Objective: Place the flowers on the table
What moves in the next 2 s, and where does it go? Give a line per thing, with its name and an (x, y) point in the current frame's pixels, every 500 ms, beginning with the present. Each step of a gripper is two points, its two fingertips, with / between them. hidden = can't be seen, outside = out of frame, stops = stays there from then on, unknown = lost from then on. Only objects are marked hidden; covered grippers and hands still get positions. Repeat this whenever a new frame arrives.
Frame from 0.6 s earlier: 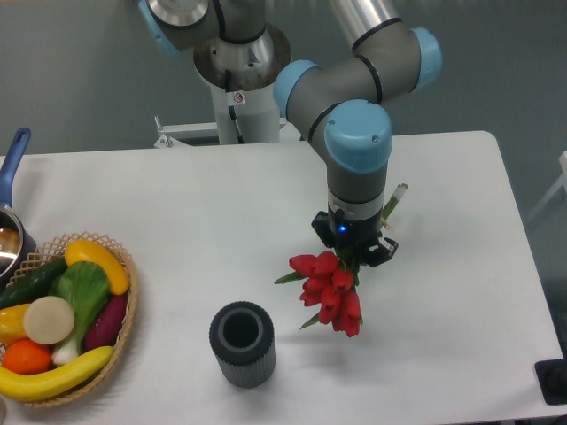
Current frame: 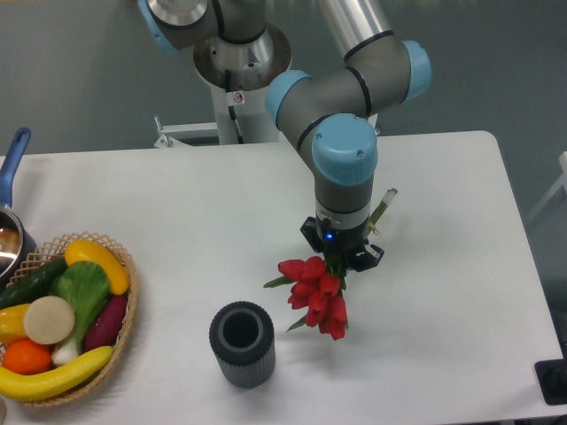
red tulip bouquet: (326, 276) (313, 278) (299, 283) stops
black robot gripper: (332, 260)/(346, 267) (318, 256)/(342, 269) (304, 252)/(346, 274) (316, 245)/(364, 267) (324, 240)/(373, 264)

